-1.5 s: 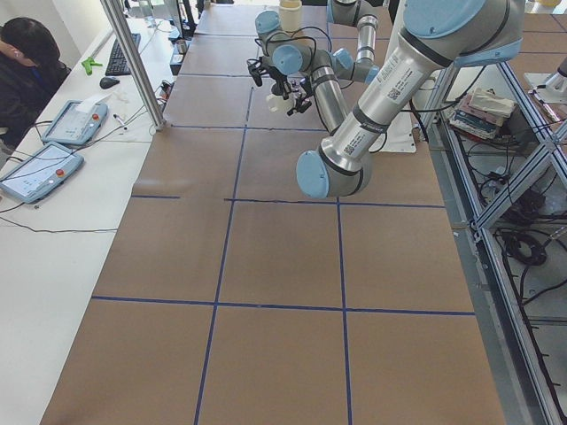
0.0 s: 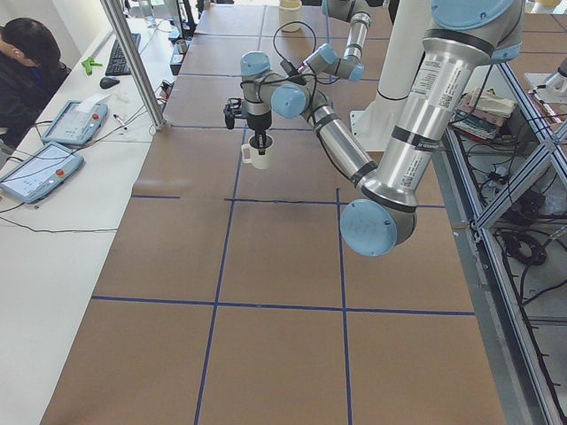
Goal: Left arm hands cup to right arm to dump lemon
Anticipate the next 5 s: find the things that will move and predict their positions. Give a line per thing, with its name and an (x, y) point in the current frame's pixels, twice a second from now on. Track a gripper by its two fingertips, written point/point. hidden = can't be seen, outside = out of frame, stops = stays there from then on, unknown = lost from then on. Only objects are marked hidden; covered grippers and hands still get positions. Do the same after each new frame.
white mug: (259, 152) (264, 185) (262, 206) (261, 218) (264, 226) (269, 230) (269, 232) (269, 233) (269, 233) hidden hidden
robot's left gripper: (262, 154)/(262, 153) (266, 188)/(266, 188) (264, 208)/(264, 207) (258, 224)/(259, 224) (265, 231)/(265, 230) (267, 235)/(267, 234) (263, 240)/(266, 227) (244, 257)/(254, 232) (256, 286)/(264, 257) (262, 289)/(269, 258) (264, 295)/(270, 264)
robot's right gripper: (273, 109)/(265, 96) (260, 101)/(252, 89) (252, 71)/(246, 62) (249, 41)/(243, 35) (251, 36)/(245, 29) (253, 36)/(247, 30) (260, 35)/(254, 29) (266, 18)/(260, 11) (285, 5)/outside (290, 7)/(288, 0) (290, 7)/outside

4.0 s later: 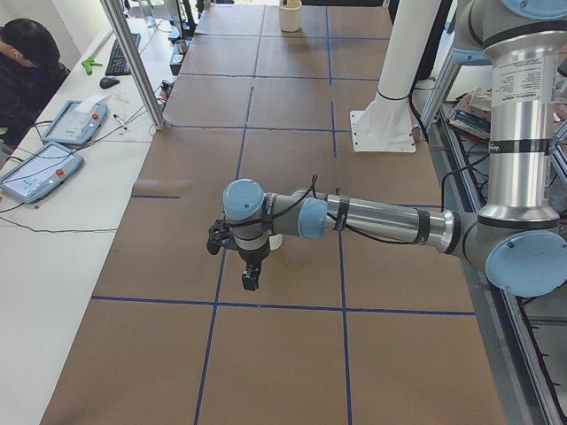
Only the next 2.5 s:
robot's left gripper: (255, 286)/(263, 257) (262, 289)/(269, 258) (264, 294)/(270, 264) (265, 299)/(272, 269) (271, 301)/(276, 270) (273, 304)/(279, 273)

